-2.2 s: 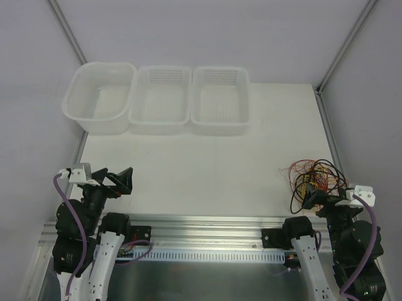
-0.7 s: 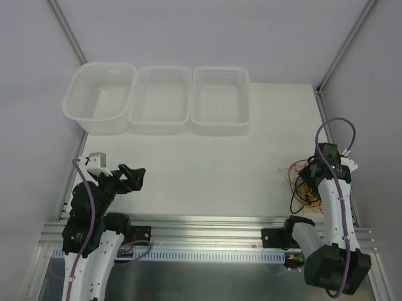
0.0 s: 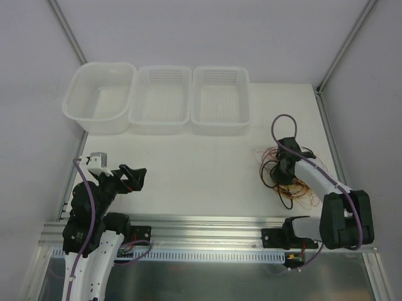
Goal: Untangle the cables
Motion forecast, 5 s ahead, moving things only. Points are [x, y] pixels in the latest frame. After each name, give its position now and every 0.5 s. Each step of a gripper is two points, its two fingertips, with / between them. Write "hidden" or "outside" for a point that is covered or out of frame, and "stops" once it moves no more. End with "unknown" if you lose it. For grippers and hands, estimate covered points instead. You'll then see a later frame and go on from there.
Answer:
thick black cable: [286, 169] [196, 181] [181, 184] [180, 184] [180, 184] [180, 181] [180, 175] [178, 174] [178, 177] [177, 178] [175, 168]
thick black cable: [282, 179] [202, 190] [188, 191] [187, 191] [187, 191] [188, 189] [189, 186] [186, 187] [186, 192] [186, 196] [208, 183]
tangle of thin red, yellow and black wires: [290, 176] [199, 181] [184, 183] [184, 183] [185, 183] [185, 183] [186, 182] [183, 183] [183, 187] [184, 192] [211, 181]
robot's left gripper: [124, 169]/[145, 168] [124, 169]/[145, 168] [140, 169]/[159, 170] [170, 177]/[188, 181] [174, 173]/[185, 175] [178, 175]/[178, 175] [170, 170]/[171, 170] [165, 163]/[166, 163] [179, 171]/[180, 171] [177, 173]/[178, 173] [148, 153]/[149, 153]
robot's right gripper: [275, 181]/[277, 182] [201, 193]/[207, 188] [199, 188]/[218, 174] [223, 192]/[244, 184] [218, 189]/[238, 188] [195, 186]/[209, 186] [233, 179]/[233, 179] [245, 171]/[262, 174] [202, 164]/[221, 161] [194, 189]/[208, 185] [224, 181]/[225, 181]

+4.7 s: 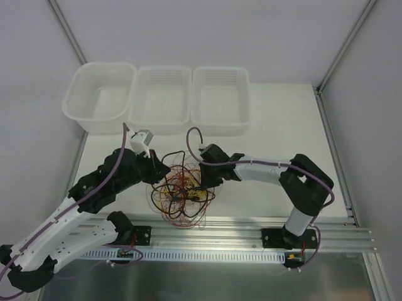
thick black cable: [176, 177] [174, 160] [173, 164] [193, 170] [195, 171] [198, 170] [203, 167] [200, 170] [173, 165] [162, 166] [176, 170]
thick black cable: [185, 197] [228, 170] [226, 178] [218, 182] [217, 182] [218, 182] [219, 182] [214, 182] [197, 180] [193, 182] [204, 186]
tangle of thin red, yellow and black wires: [183, 193] [235, 170] [245, 168] [241, 174] [241, 174] [242, 174] [244, 174] [247, 175] [256, 175] [258, 176] [254, 179]
robot's left gripper: [169, 167]/[169, 167] [134, 150]/[135, 150] [124, 160]/[129, 159] [151, 175]/[172, 176] [177, 184]/[192, 182] [184, 185]/[196, 182] [197, 182]/[198, 182] [186, 182]/[187, 182] [148, 170]/[149, 169] [125, 170]/[126, 170] [153, 167]/[155, 167]
robot's right gripper: [202, 187]/[203, 187] [256, 172]/[256, 172] [271, 173]/[288, 178] [255, 172]/[275, 171] [244, 178]/[264, 175] [236, 180]/[256, 177] [234, 183]/[254, 181] [250, 182]/[251, 182] [269, 183]/[270, 183] [288, 183]/[289, 183] [254, 173]/[270, 172]

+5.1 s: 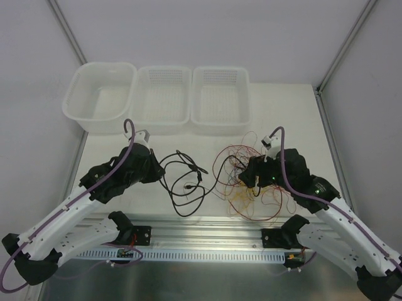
thick black cable: [180, 172] [186, 171] [190, 171] [190, 168] [176, 158] [152, 148] [150, 151] [163, 156] [163, 158] [164, 160] [164, 164]
thick black cable: [207, 187] [207, 186] [207, 186] [209, 186] [210, 183] [209, 178] [208, 179] [208, 183] [207, 183] [208, 186] [209, 190]
tangle of thin red, yellow and black wires: [253, 180] [255, 179] [256, 177] [257, 177] [260, 177] [267, 177] stops
robot's left gripper: [163, 171]/[164, 171] [171, 173]/[172, 173] [173, 172]/[174, 171] [171, 170]/[171, 170] [159, 151]/[159, 151] [88, 130]/[90, 129] [118, 136]/[120, 135] [132, 142]/[133, 142] [133, 145]/[134, 145] [135, 147]/[136, 147] [139, 150]/[141, 150]
robot's right gripper: [239, 175]/[253, 171] [215, 187]/[227, 183] [209, 193]/[218, 191] [218, 190]/[227, 189] [237, 189]/[246, 190] [263, 186]/[272, 192] [240, 173]/[255, 172] [214, 182]/[221, 179] [201, 183]/[207, 180] [199, 185]/[200, 185] [194, 200]/[194, 199]

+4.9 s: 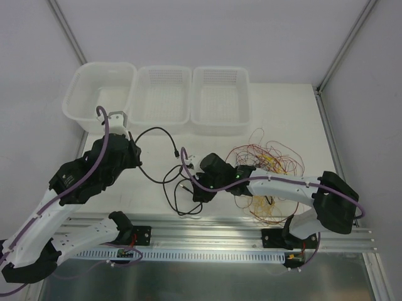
thick black cable: [164, 163] [165, 153] [167, 138] [158, 123] [167, 141] [182, 168] [187, 176] [190, 176] [192, 176] [195, 174] [193, 153]
robot's left gripper: [139, 149]/[140, 149] [138, 152]/[140, 152] [133, 118]/[135, 118] [78, 72]/[80, 71] [143, 122]/[144, 122] [152, 156]/[153, 156] [153, 172]/[170, 167] [167, 186]/[175, 182] [177, 186]/[180, 184] [179, 184]/[180, 184] [172, 146]/[173, 146]
robot's right gripper: [194, 199]/[194, 199] [218, 187]/[218, 186] [235, 192]/[251, 189] [231, 175]/[252, 170] [219, 174]/[237, 165] [217, 181]/[235, 171] [223, 187]/[241, 178] [228, 189]/[246, 180] [231, 191]/[248, 183] [233, 190]/[252, 183] [235, 188]/[255, 184]

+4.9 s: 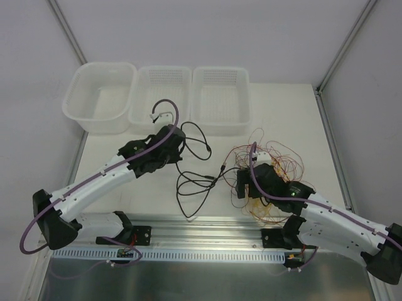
thick black cable: [195, 156] [178, 130] [171, 129] [139, 103] [106, 87] [109, 102] [114, 102] stops
thick black cable: [209, 189] [204, 184] [204, 185] [204, 186] [204, 186] [204, 186] [204, 186] [204, 186] [203, 186] [200, 186] [193, 179]
tangle of thin red, yellow and black wires: [266, 178] [258, 179] [258, 179] [258, 179] [258, 179] [258, 179] [258, 179] [258, 179] [256, 179] [253, 179] [249, 179]
robot's left gripper: [175, 153]/[176, 153] [155, 116]/[156, 116] [145, 112]/[146, 112] [95, 81]/[96, 81] [80, 87]/[81, 86] [83, 97]/[100, 80] [162, 142]/[185, 142] [201, 174]/[220, 186] [204, 177]/[210, 180] [203, 177]/[204, 177] [192, 171]/[193, 171]
robot's right gripper: [236, 188]/[256, 184] [230, 185]/[248, 181] [218, 177]/[236, 173] [227, 180]/[248, 173] [233, 184]/[253, 175] [234, 186]/[254, 177] [246, 182]/[268, 175] [257, 184]/[280, 182] [258, 184]/[281, 183] [245, 181]/[268, 181] [241, 182]/[261, 184]

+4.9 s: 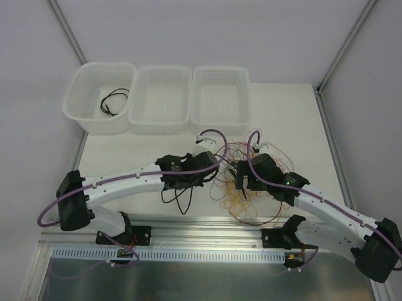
thick black cable: [196, 183] [184, 168] [183, 164] [184, 166] [183, 167] [178, 166] [174, 155] [173, 157] [176, 160] [176, 162] [173, 164]
tangle of thin red, yellow and black wires: [249, 179] [248, 179] [248, 180] [248, 181] [248, 181] [255, 181] [261, 182] [258, 184] stops
robot's left gripper: [197, 174]/[198, 175] [162, 152]/[163, 152] [169, 155]/[170, 156] [170, 157]/[171, 157] [169, 157]/[170, 157] [154, 154]/[155, 154] [136, 135]/[138, 135] [148, 142]/[149, 142] [161, 147]/[162, 147] [161, 149]/[162, 149] [160, 152]/[161, 152]
robot's right gripper: [236, 181]/[257, 181] [258, 184]/[277, 192] [251, 169]/[270, 172] [231, 165]/[249, 167] [225, 169]/[238, 171] [248, 176]/[248, 176] [267, 170]/[267, 170] [256, 166]/[261, 167] [240, 176]/[253, 177] [221, 180]/[234, 180] [222, 185]/[227, 185]

